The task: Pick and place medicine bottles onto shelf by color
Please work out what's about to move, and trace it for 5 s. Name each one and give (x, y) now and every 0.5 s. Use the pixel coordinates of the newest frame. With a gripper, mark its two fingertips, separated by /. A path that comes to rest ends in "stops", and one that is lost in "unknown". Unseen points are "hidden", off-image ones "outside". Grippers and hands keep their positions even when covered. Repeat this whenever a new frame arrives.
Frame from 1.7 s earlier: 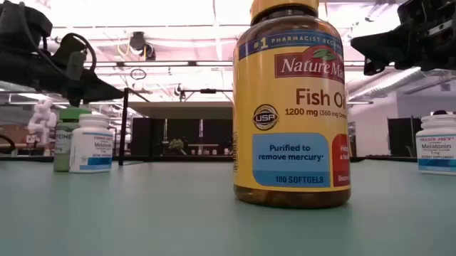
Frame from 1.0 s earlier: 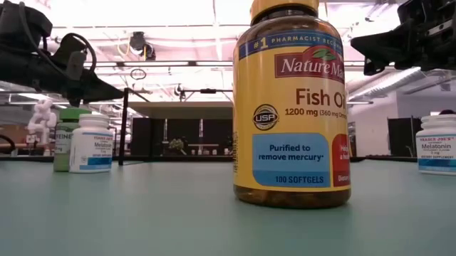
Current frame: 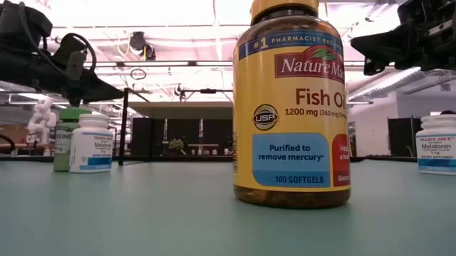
robot's left gripper: (125, 97)/(126, 96) (125, 97)/(126, 96) (126, 94)/(126, 94) (126, 91)/(126, 90) (126, 86)/(126, 85) (121, 94)/(122, 94) (115, 89)/(116, 89) (117, 89)/(119, 80) (89, 89)/(90, 79) (78, 107)/(77, 96) (83, 113)/(79, 104)
robot's right gripper: (354, 53)/(354, 53) (354, 53)/(354, 53) (347, 31)/(347, 31) (351, 57)/(353, 58) (340, 63)/(343, 67) (336, 60)/(338, 65) (332, 53)/(332, 59) (328, 53)/(329, 64) (327, 54)/(328, 65) (325, 61)/(326, 71) (325, 60)/(326, 68)

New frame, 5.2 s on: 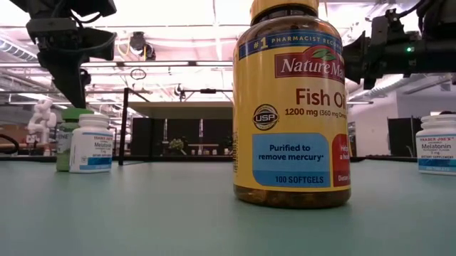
small green caffeine bottle: (75, 140) (75, 140) (75, 140) (75, 140) (77, 137) (96, 114) (143, 59) (161, 83) (162, 91) stops
white and blue melatonin bottle: (91, 144) (91, 144) (91, 144) (91, 144) (91, 144) (94, 144) (102, 144) stops
robot's left gripper: (84, 113)/(79, 104) (97, 96)/(90, 89) (98, 101)/(90, 96) (89, 120)/(73, 117) (85, 122)/(75, 121) (96, 97)/(91, 93) (144, 44)/(148, 39) (159, 70)/(165, 69) (159, 84)/(165, 83) (163, 86)/(171, 84) (148, 44)/(157, 42)

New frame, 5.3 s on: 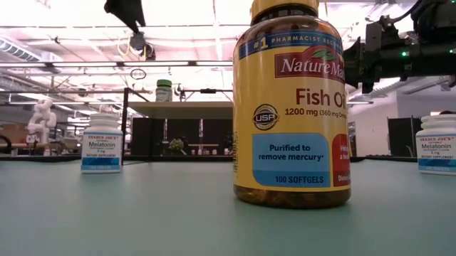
white and blue melatonin bottle: (102, 144) (102, 144) (102, 144) (102, 144) (102, 144) (112, 117) (128, 97) (144, 92) (160, 87) (161, 92) (160, 92)
robot's left gripper: (139, 33)/(145, 27) (115, 74)/(113, 65) (118, 107)/(114, 98) (114, 123)/(107, 116) (109, 137)/(101, 135) (111, 123)/(105, 122) (154, 59)/(151, 57) (163, 59)/(162, 58) (160, 82)/(160, 83) (162, 88)/(161, 88) (161, 88)/(160, 88)

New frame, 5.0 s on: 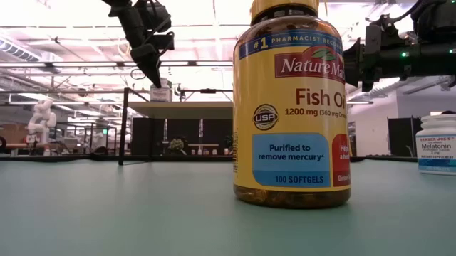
robot's left gripper: (161, 88)/(160, 88) (158, 85)/(157, 86) (150, 64)/(150, 64) (97, 68)/(95, 60) (21, 34)/(3, 6) outside outside outside (0, 58)/outside outside (1, 82)/outside
robot's right gripper: (321, 68)/(324, 75) (321, 67)/(324, 75) (322, 65)/(324, 73) (324, 52)/(322, 61) (326, 41)/(323, 50) (325, 38)/(327, 45) stops

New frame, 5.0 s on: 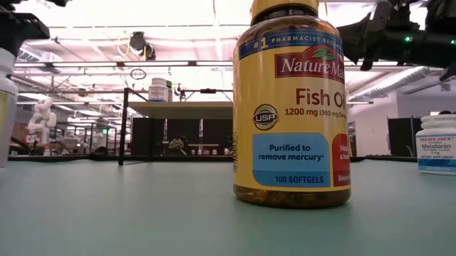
white bottle with purple label: (1, 110) (41, 96) (108, 53) (134, 66) (152, 74) stops
robot's left gripper: (1, 82)/outside (54, 83)/(52, 74) (112, 38)/(113, 25) (149, 36)/(149, 31) (153, 64)/(151, 62) (154, 63)/(153, 62) (154, 64)/(153, 62) (155, 43)/(157, 41) (139, 28)/(143, 17) (105, 32)/(85, 5) (13, 14)/outside
robot's right gripper: (325, 37)/(326, 45) (325, 40)/(325, 48) (324, 41)/(325, 49) (324, 42)/(325, 49) (322, 51)/(323, 57) (322, 51)/(323, 57) (322, 51)/(323, 57) (322, 51)/(323, 57) (323, 50)/(323, 57) (312, 41)/(310, 51) (267, 17)/(265, 30)

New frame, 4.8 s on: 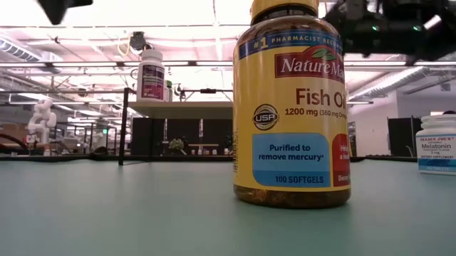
clear bottle with green and orange label: hidden hidden hidden hidden hidden hidden (120, 45) (166, 37) (199, 55) (193, 77) (186, 87)
robot's left gripper: (55, 27)/outside outside outside outside outside outside (87, 55)/(67, 26) (176, 24)/(176, 6) (205, 38)/(209, 31) (193, 72)/(198, 68) (189, 80)/(194, 76)
robot's right gripper: (287, 32)/(286, 42) (247, 19)/(245, 31) (248, 18)/(246, 30) (248, 20)/(246, 32) (248, 22)/(246, 33) (248, 21)/(246, 32) (249, 23)/(247, 32) (277, 31)/(275, 39) (302, 35)/(300, 42) (300, 47)/(300, 53) (300, 47)/(300, 53)

